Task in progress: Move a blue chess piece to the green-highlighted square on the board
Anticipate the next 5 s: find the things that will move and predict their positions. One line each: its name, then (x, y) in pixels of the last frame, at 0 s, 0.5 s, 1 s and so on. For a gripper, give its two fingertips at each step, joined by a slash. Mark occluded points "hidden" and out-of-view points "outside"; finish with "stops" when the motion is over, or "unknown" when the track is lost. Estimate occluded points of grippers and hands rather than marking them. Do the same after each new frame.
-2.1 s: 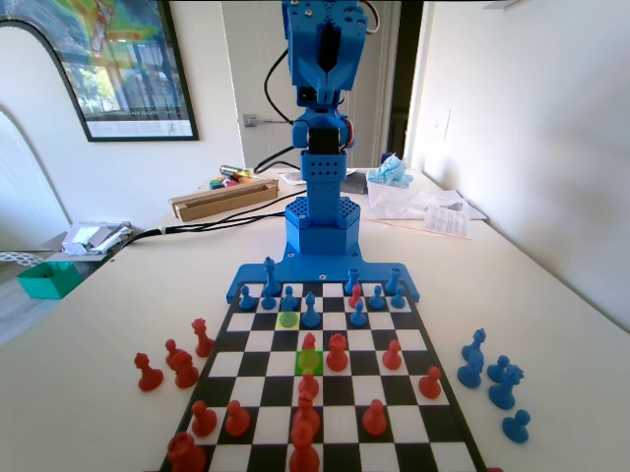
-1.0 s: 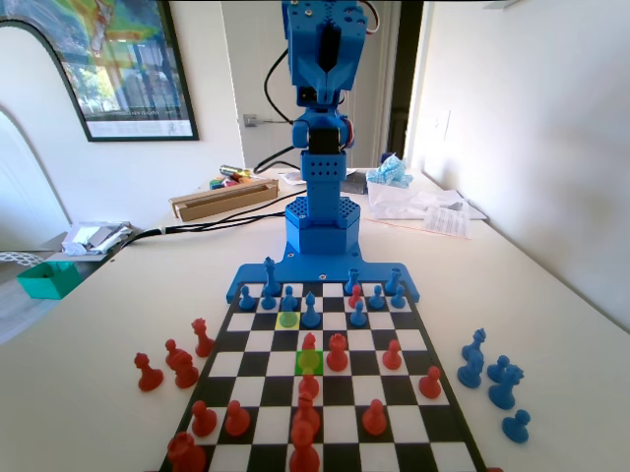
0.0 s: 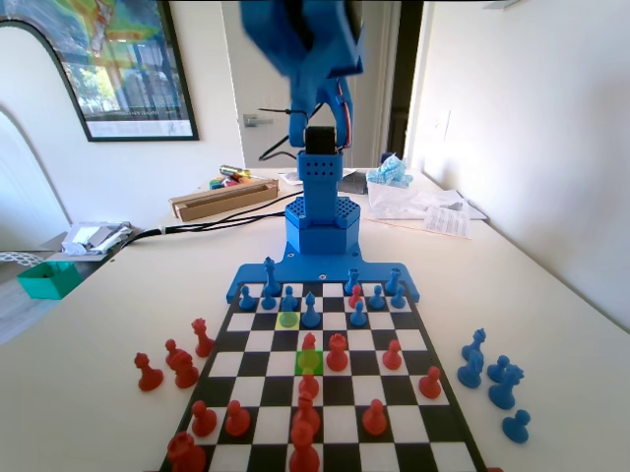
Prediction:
gripper: (291, 147)/(291, 147) (276, 246)/(276, 246) (306, 305)/(313, 307) (295, 334)/(308, 337) (287, 352)/(304, 358) (298, 359)/(313, 366) (296, 370)/(311, 378) (299, 379)/(313, 387) (305, 370)/(318, 376) (306, 366)/(314, 370) (305, 366)/(315, 371)

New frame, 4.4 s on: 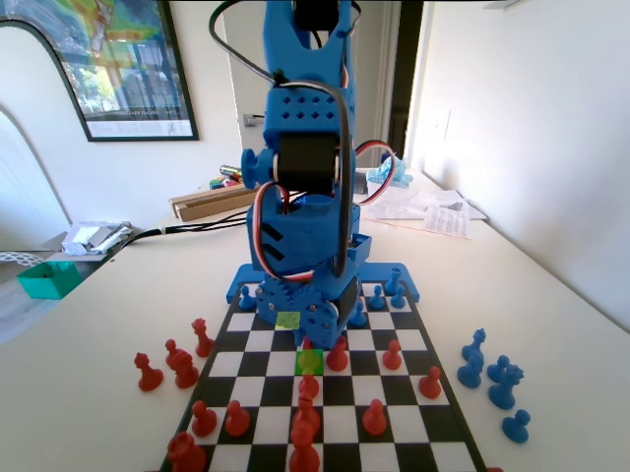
red chess piece: (309, 355) (309, 355) (308, 354) (299, 349) (253, 326) (208, 304) (172, 288) (176, 304) (180, 320) (181, 326) (181, 326)
gripper: (306, 367)/(314, 370) (305, 366)/(316, 371) (304, 370)/(311, 373) (304, 368)/(306, 369) (283, 341)/(285, 341) (189, 305)/(190, 306) (175, 304)/(175, 305) (174, 335)/(174, 336) (185, 334)/(189, 342) (203, 300)/(212, 307) (269, 293)/(282, 298)

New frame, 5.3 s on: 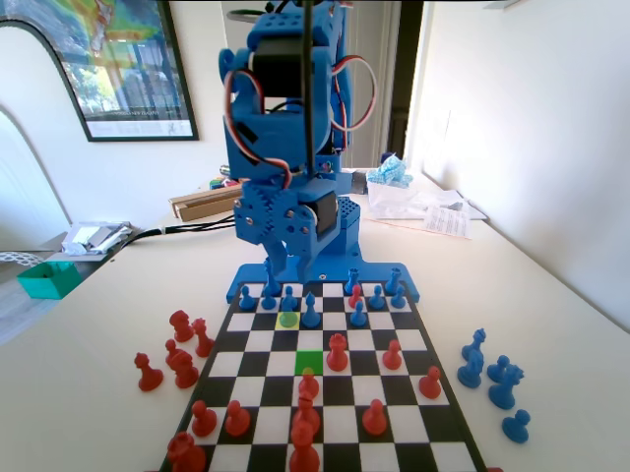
blue chess knight: (287, 314) (287, 314) (287, 314) (287, 314) (287, 314) (283, 311) (280, 309) (294, 333) (301, 343) (308, 353) (309, 355)
gripper: (286, 301)/(299, 305) (273, 317)/(284, 321) (279, 325)/(289, 329) (280, 329)/(288, 332) (284, 330)/(292, 333) (284, 329)/(286, 330) (275, 322)/(277, 322) (288, 349)/(290, 350) (297, 369)/(299, 369) (297, 374)/(299, 375) (302, 380)/(321, 386)

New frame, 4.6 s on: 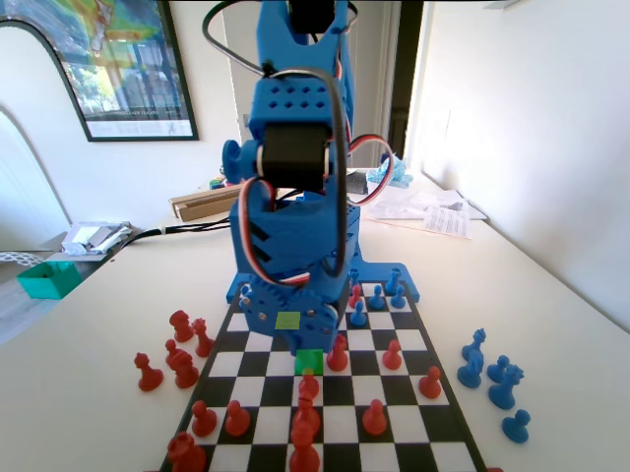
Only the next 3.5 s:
gripper: (297, 376)/(301, 377) (300, 378)/(320, 385) (290, 336)/(313, 341) (261, 197)/(273, 198) (292, 141)/(292, 141) (316, 158)/(316, 158) (316, 118)/(316, 118) (314, 116)/(317, 117)

